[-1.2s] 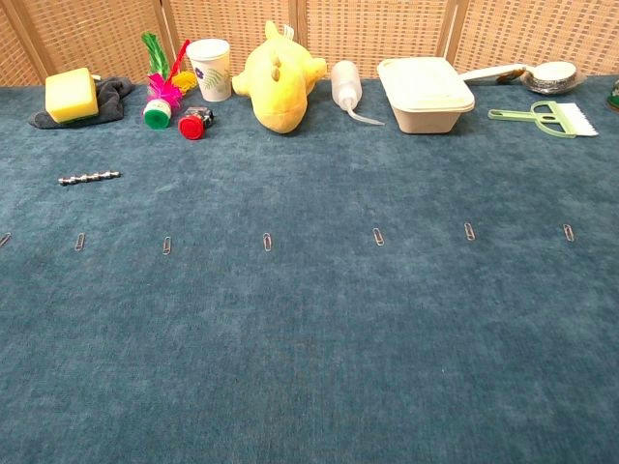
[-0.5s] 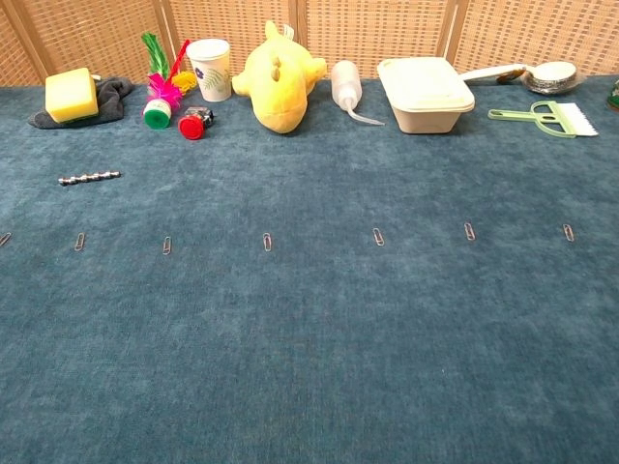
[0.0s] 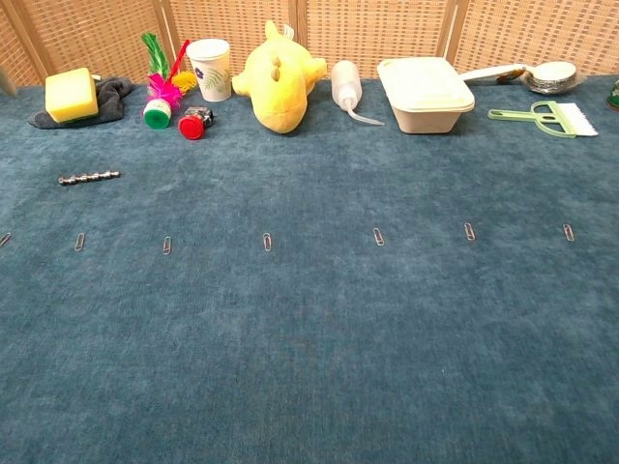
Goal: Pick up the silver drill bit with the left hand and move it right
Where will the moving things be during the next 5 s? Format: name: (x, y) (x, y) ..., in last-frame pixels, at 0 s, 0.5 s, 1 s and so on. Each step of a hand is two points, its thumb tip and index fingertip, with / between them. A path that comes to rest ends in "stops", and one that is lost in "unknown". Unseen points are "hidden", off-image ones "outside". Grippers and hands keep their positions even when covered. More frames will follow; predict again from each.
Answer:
silver drill bit: (89, 178) (89, 178) (89, 178) (89, 178) (88, 178) (86, 180) (86, 161) (89, 136) (93, 140) (84, 188) (79, 218)
left robot hand: (0, 108)/(15, 95) (44, 138)/(58, 124) (80, 162)/(87, 151) (103, 177)/(109, 168) (108, 182)/(112, 174) (99, 185)/(103, 176) (98, 167)/(102, 158) (102, 142)/(107, 132) (107, 147)/(114, 135) (98, 192)/(104, 181) (93, 220)/(99, 210)

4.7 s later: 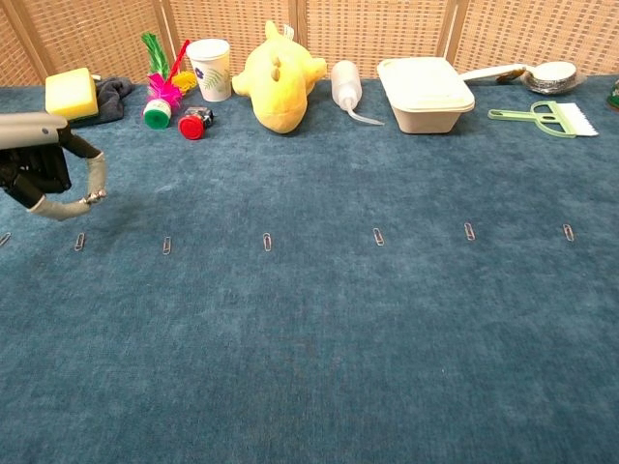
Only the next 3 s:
silver drill bit: (75, 205) (81, 226) (87, 197) (106, 131) (161, 174) (182, 178) (182, 178)
metal paper clip: (80, 242) (77, 242) (75, 210) (89, 139) (132, 168) (155, 179) (155, 179)
left robot hand: (89, 207)/(95, 197) (96, 228)/(102, 218) (102, 201)/(108, 190) (108, 125)/(118, 113) (123, 133)/(145, 114) (39, 152)/(79, 91) outside

